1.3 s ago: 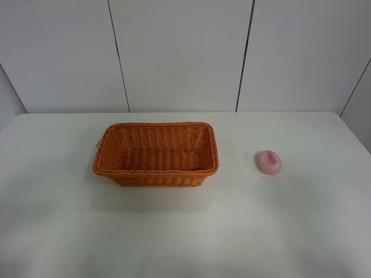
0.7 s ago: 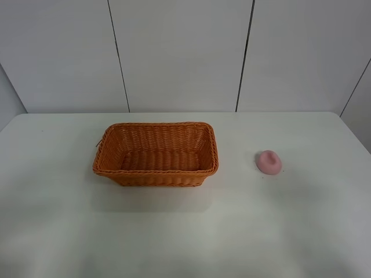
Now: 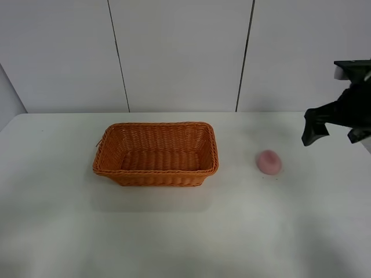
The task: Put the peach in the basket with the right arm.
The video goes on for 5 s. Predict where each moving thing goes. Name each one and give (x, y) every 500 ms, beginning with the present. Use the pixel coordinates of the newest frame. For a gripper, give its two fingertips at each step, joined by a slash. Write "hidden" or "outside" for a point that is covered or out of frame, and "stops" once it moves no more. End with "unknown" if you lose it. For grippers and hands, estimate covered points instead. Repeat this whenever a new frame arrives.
pink peach: (269, 162) (269, 162) (269, 162) (270, 161) (269, 147) (262, 115) (250, 92) (208, 119) (167, 147) (162, 157) (161, 160)
black robot gripper: (305, 145)/(352, 142) (275, 151)/(314, 148) (256, 158)/(289, 156) (259, 162)/(283, 160) (265, 147)/(276, 142) (259, 115)/(269, 110) (247, 92)/(257, 87) (205, 120)/(215, 114) (163, 147)/(172, 141) (149, 146)/(176, 133) (150, 118)/(185, 104)

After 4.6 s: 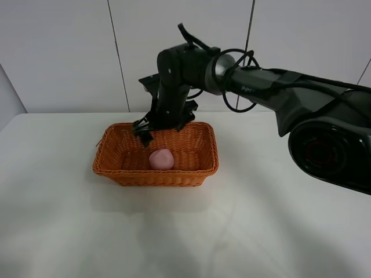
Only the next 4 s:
black robot gripper: (146, 145)/(179, 130) (152, 107)/(187, 94) (206, 86)/(240, 79) (259, 79)/(295, 76) (270, 82)/(308, 80) (304, 111)/(354, 107) outside outside outside

